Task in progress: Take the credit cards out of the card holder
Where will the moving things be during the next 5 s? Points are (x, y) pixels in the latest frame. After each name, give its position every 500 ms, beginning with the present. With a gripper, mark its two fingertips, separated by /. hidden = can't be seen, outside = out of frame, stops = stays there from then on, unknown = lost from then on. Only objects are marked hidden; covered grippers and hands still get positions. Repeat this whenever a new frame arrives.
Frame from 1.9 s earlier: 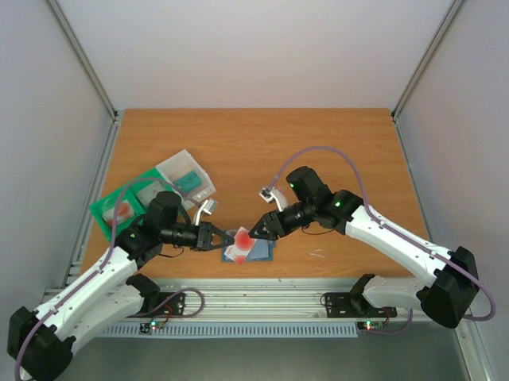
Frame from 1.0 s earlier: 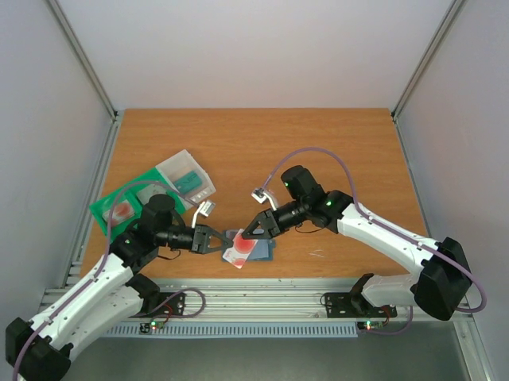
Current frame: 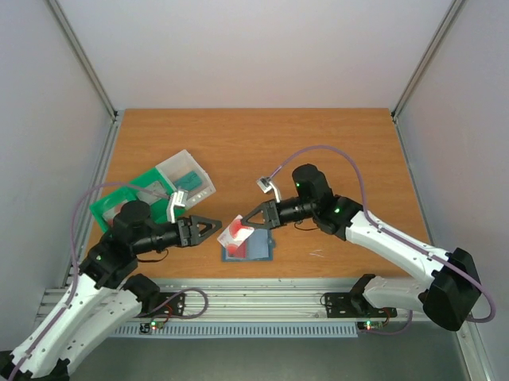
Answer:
white card with red circles: (235, 233) (223, 203) (223, 200) (215, 203) (194, 203) (154, 203) hidden (122, 211) (121, 211) stops
robot's left gripper: (213, 224)/(223, 224) (213, 221)/(218, 218) (215, 215)/(215, 215) (208, 217)/(208, 217) (191, 214)/(191, 214) (156, 210)/(156, 210) (126, 208)/(126, 208) (126, 208)/(126, 208) (122, 204)/(122, 204) (116, 206)/(116, 206) (126, 206)/(126, 206)
robot's right gripper: (242, 221)/(242, 221) (233, 195)/(233, 195) (235, 193)/(235, 193) (237, 201)/(242, 199) (244, 214)/(255, 206) (250, 224)/(261, 215) (257, 234)/(269, 222) (262, 233)/(276, 221) (263, 232)/(279, 220) (261, 227)/(278, 215) (261, 227)/(278, 215)

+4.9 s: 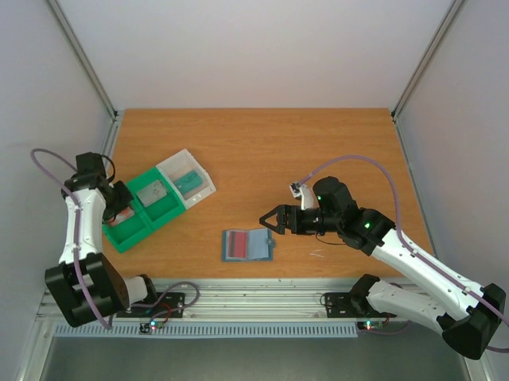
robot's left gripper: (125, 205)/(125, 205) (128, 207)/(128, 207) (125, 208)/(125, 208) (123, 206)/(123, 206) (121, 204)/(121, 204) (118, 208)/(119, 207) (114, 208)/(120, 206) (105, 209)/(119, 202) (92, 203)/(121, 184) (131, 195)/(147, 184) (160, 199)/(171, 193)

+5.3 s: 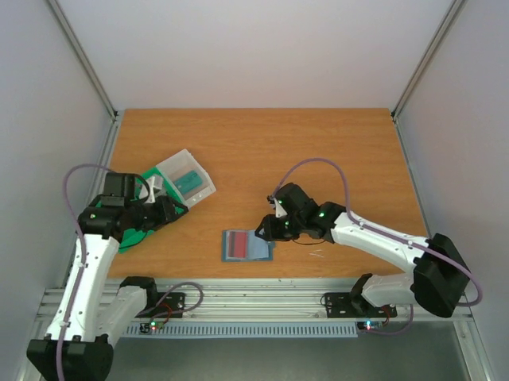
robot's left gripper: (180, 213)/(188, 209) (207, 230)/(215, 227) (226, 238)/(230, 236) (229, 242)/(231, 241) (230, 243)/(230, 243) (231, 242)/(232, 242) (230, 243)/(230, 242) (225, 245)/(231, 243) (226, 244)/(234, 241) stops
robot's right gripper: (255, 234)/(261, 231) (247, 239)/(252, 237) (245, 241)/(249, 240) (244, 243)/(247, 241) stops

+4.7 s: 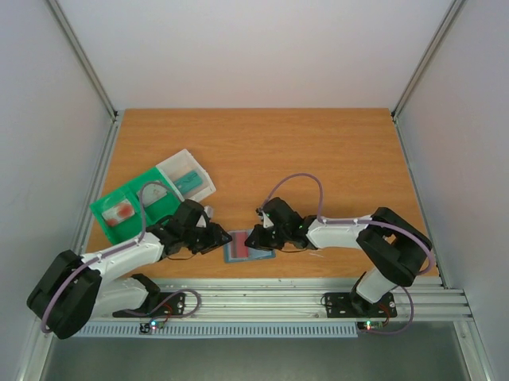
white card with red circles: (240, 244) (240, 244) (240, 244) (240, 244) (239, 244) (239, 244) (239, 244) (241, 244) (245, 244) (252, 243) (254, 243)
robot's left gripper: (223, 243)/(232, 239) (225, 242)/(234, 238) (227, 242)/(236, 238) (227, 243)/(237, 239) (228, 242)/(238, 237) (229, 240)/(238, 235) (232, 240)/(240, 235) (237, 245)/(246, 241) (241, 242)/(250, 237) (258, 235)/(267, 231) (252, 234)/(262, 231)
robot's right gripper: (244, 243)/(246, 242) (245, 245)/(246, 245) (245, 245)/(245, 245) (246, 248)/(247, 247) (245, 247)/(245, 247) (244, 247)/(245, 247) (244, 247)/(244, 247) (246, 247)/(249, 246) (256, 242)/(259, 241) (272, 232)/(275, 230) (274, 225)/(279, 223)

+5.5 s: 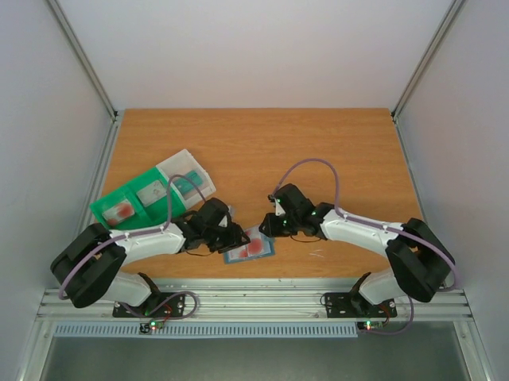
white card with red circles: (254, 242) (253, 243) (253, 242) (254, 241) (254, 241) (247, 239) (237, 232) (237, 224) (240, 220) (241, 226) (241, 246)
robot's left gripper: (240, 244)/(250, 241) (241, 243)/(250, 240) (241, 244)/(250, 241) (248, 240)/(250, 239) (250, 237)/(250, 237) (244, 238)/(244, 238) (232, 230)/(232, 230) (232, 222)/(232, 222) (237, 218)/(237, 218) (225, 226)/(230, 224) (203, 237)/(214, 240)
robot's right gripper: (259, 228)/(263, 226) (260, 234)/(263, 233) (262, 236)/(264, 235) (261, 236)/(264, 235) (262, 236)/(264, 235) (262, 236)/(264, 235) (263, 235)/(267, 233) (248, 230)/(257, 227) (245, 226)/(249, 225) (248, 233)/(248, 233) (252, 252)/(252, 252)

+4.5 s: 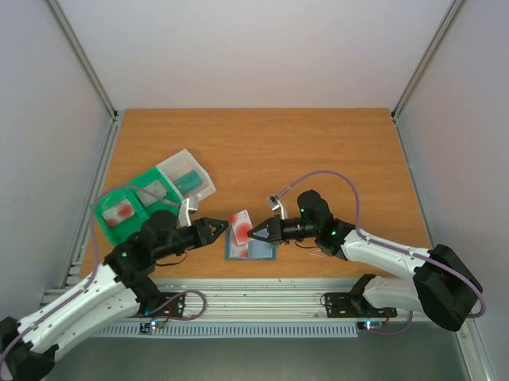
white card with red circles: (241, 227) (241, 246) (236, 249) (233, 252) (227, 248) (208, 225) (187, 199) (161, 190) hidden (122, 210) (121, 210)
robot's left gripper: (222, 226)/(228, 224) (204, 239)/(214, 241) (217, 248)/(223, 249) (224, 247)/(226, 247) (222, 246)/(222, 246) (195, 222)/(195, 222) (181, 198)/(181, 198) (150, 189)/(150, 189) (114, 200)/(114, 200) (110, 212)/(110, 212) (117, 210)/(117, 210)
robot's right gripper: (248, 234)/(248, 234) (252, 253)/(252, 253) (247, 256)/(247, 256) (245, 258)/(245, 258) (246, 259)/(244, 257) (247, 253)/(245, 248) (257, 248)/(267, 227) (271, 251)/(284, 228) (278, 253)/(292, 229) (281, 255)/(295, 231) (281, 251)/(297, 227)

